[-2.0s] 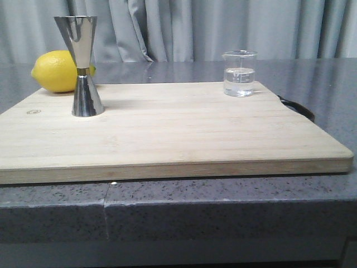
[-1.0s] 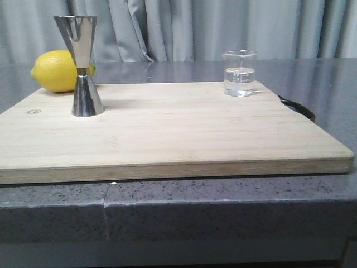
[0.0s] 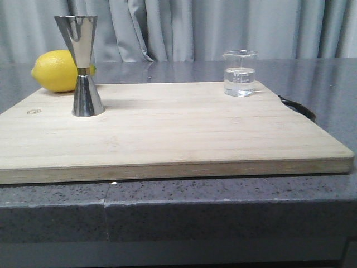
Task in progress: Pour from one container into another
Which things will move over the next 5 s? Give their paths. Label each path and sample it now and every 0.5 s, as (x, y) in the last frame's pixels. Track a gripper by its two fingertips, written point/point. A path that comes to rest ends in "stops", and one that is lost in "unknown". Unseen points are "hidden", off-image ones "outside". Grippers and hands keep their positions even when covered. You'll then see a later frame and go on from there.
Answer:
steel jigger: (81, 66) (81, 66) (81, 66) (81, 66) (81, 66) (81, 66) (81, 66) (81, 66) (81, 66) (81, 61) (97, 44)
robot's left gripper: outside outside outside outside outside (9, 36)/(24, 25) (70, 52)/(79, 48) (86, 61)/(95, 61) (96, 58)/(102, 59) (98, 57)/(100, 57) (121, 35)/(124, 35)

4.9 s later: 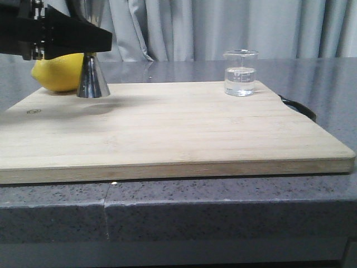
steel jigger: (89, 46) (127, 34) stops
small glass beaker: (240, 73) (240, 73) (240, 73) (240, 73) (240, 73) (239, 65) (235, 24) hidden hidden hidden hidden
robot's left gripper: (109, 41)/(112, 41) (144, 22)/(147, 22) stops
robot's right gripper: outside outside (273, 25)/(313, 22) (239, 62)/(273, 60) (226, 74)/(259, 72) (231, 75)/(254, 73) (240, 9)/(264, 5) outside outside outside outside

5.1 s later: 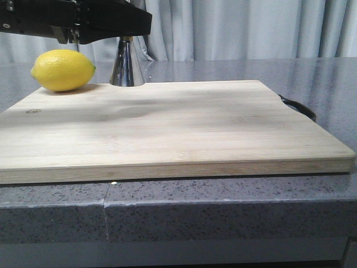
small glass beaker: hidden hidden hidden hidden hidden hidden hidden (268, 17) (250, 46) (236, 67) (234, 70)
robot's right gripper: outside outside outside outside outside outside outside (268, 13)/(287, 12) (248, 58)/(261, 53) (233, 74)/(246, 69) (235, 81)/(252, 75)

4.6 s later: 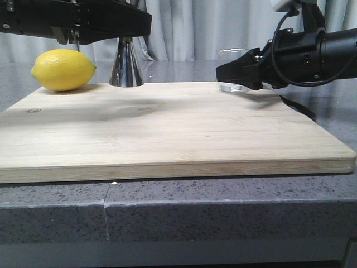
steel jigger: (127, 36) (127, 36) (127, 36) (127, 36) (127, 39) (129, 50) (130, 59) (131, 63) (131, 63) (130, 64) (128, 66)
robot's left gripper: (144, 23)/(147, 23) (144, 23)/(147, 23) (144, 23)/(147, 23) (144, 23)/(147, 23) (144, 23)/(147, 23) (145, 25)/(148, 25) (148, 58)/(151, 59) (149, 59)/(152, 60) (149, 59)/(152, 60) (148, 59)/(152, 60) (146, 62)/(152, 65)
robot's right gripper: (233, 75)/(245, 69) (236, 84)/(256, 77) (260, 73)/(283, 71) (308, 3)/(341, 12) outside outside stops

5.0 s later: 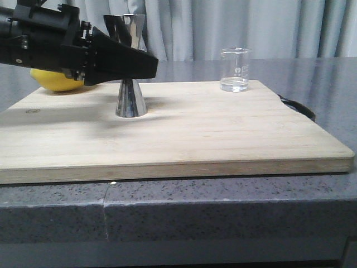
robot's left gripper: (146, 62)/(152, 65) (95, 52)/(102, 62) outside outside outside stops

